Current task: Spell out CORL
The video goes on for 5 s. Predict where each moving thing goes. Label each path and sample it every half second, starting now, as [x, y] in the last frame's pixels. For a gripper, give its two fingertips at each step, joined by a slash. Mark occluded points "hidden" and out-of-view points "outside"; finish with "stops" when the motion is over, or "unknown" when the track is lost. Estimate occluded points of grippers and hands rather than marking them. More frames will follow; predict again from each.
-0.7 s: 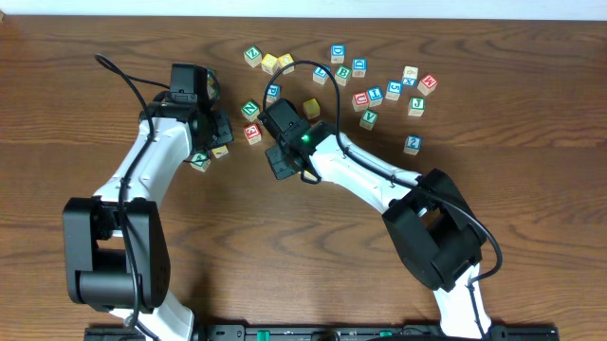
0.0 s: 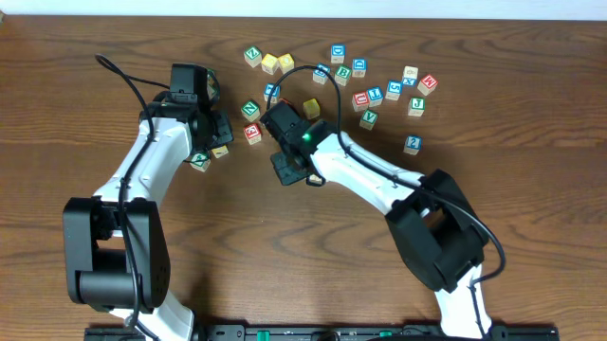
robot's left gripper: [216, 135]/[217, 135] [224, 140]/[225, 139] [246, 140]/[248, 140] [246, 140]/[248, 139] [246, 139]/[248, 139] [246, 139]/[248, 138] [175, 111]/[190, 108] [134, 122]/[183, 108] stops
robot's right gripper: [293, 168]/[295, 167] [368, 162]/[370, 162] [368, 181]/[370, 181] [359, 182]/[363, 182] [352, 173]/[356, 174] [351, 173]/[355, 173] [401, 126]/[417, 129] [434, 136]/[489, 148] [453, 174]/[513, 186] [468, 151]/[529, 156] [438, 192]/[489, 191]

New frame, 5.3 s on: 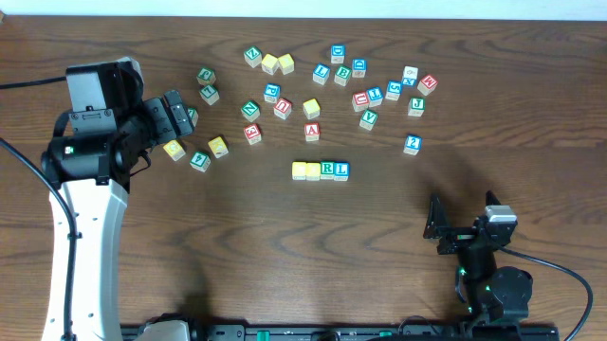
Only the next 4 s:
robot's left gripper: [134, 122]/[183, 108] [134, 122]/[183, 108] [132, 122]/[181, 108] [100, 146]/[157, 132] [122, 190]/[176, 181] [130, 200]/[182, 192] stops

